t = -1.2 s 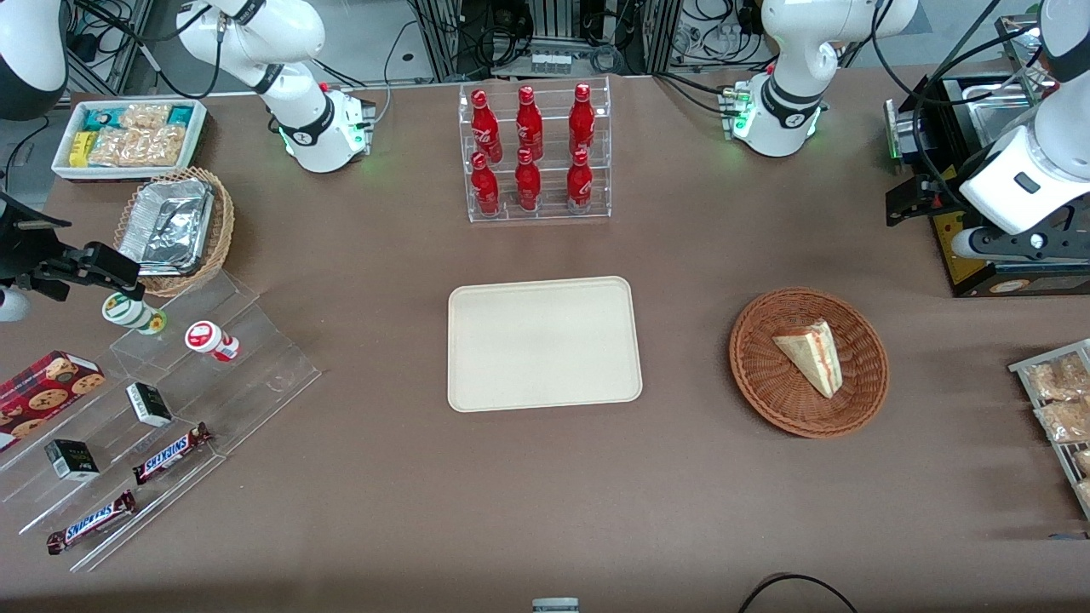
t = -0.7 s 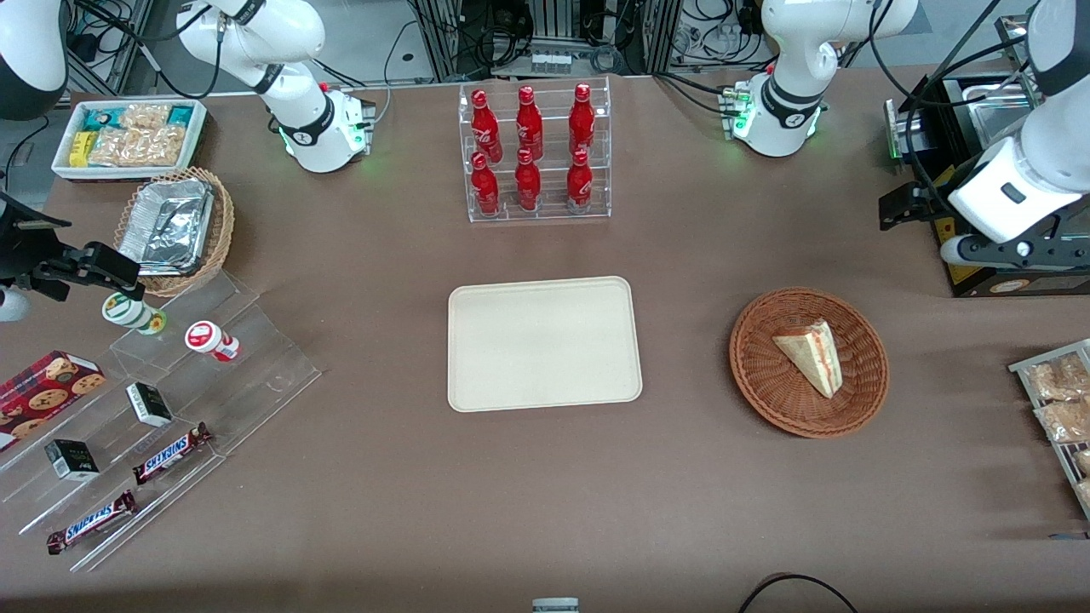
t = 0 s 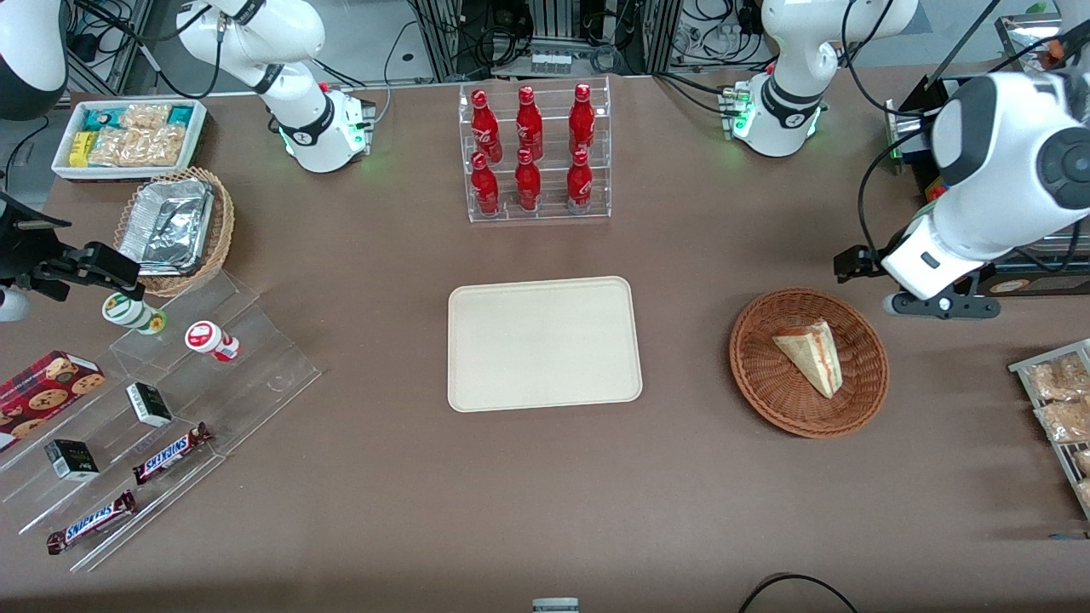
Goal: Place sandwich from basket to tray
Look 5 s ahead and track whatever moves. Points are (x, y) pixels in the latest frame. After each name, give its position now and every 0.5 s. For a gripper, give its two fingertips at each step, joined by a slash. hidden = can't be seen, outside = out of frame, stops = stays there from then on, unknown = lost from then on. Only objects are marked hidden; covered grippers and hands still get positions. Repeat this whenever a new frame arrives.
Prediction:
triangular sandwich: (814, 356) (814, 356) (814, 356) (814, 356) (814, 356) (814, 356) (814, 356) (792, 356) (716, 351) (632, 345) (573, 343)
gripper: (842, 277)/(901, 280) (823, 300)/(876, 298) (819, 323)/(862, 302) (816, 339)/(850, 309) (810, 347)/(842, 317) (800, 355)/(831, 324) (804, 347)/(818, 333) (799, 337)/(805, 333) (718, 324)/(725, 322) (627, 312)/(634, 311) (564, 312)/(571, 311)

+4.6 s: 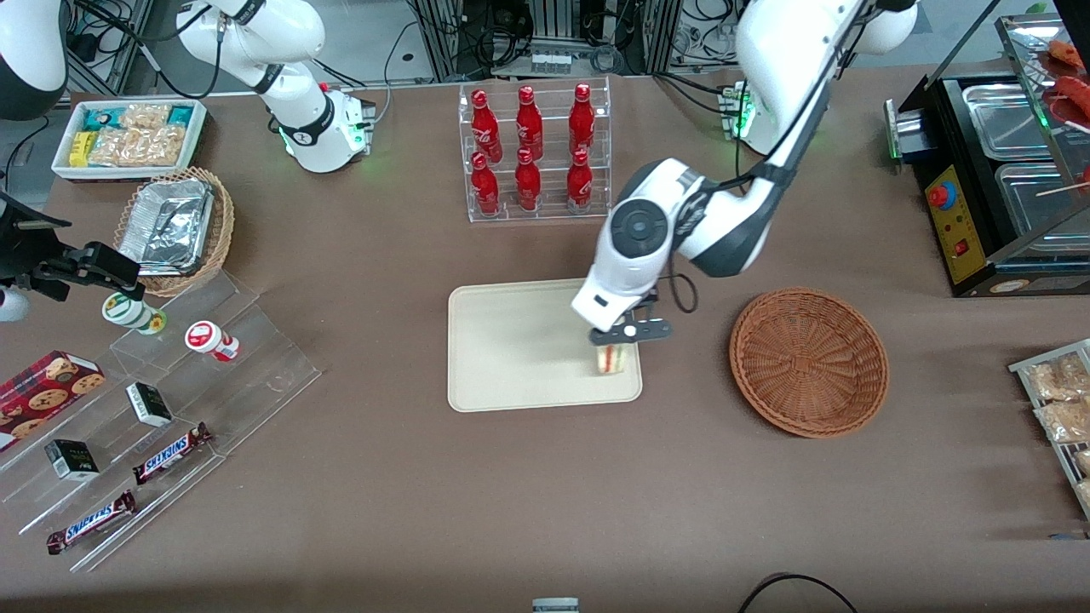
triangular sandwich: (610, 344) (560, 342) (545, 344) stops
gripper: (608, 313)/(616, 312) (553, 312)/(560, 312) (540, 321)/(547, 320) (544, 323)/(550, 322) (530, 327)/(558, 320) (516, 328)/(562, 316) (531, 326)/(580, 318) (612, 332)/(669, 328) (710, 330)/(771, 334) (734, 316)/(796, 320) (782, 293)/(846, 300)

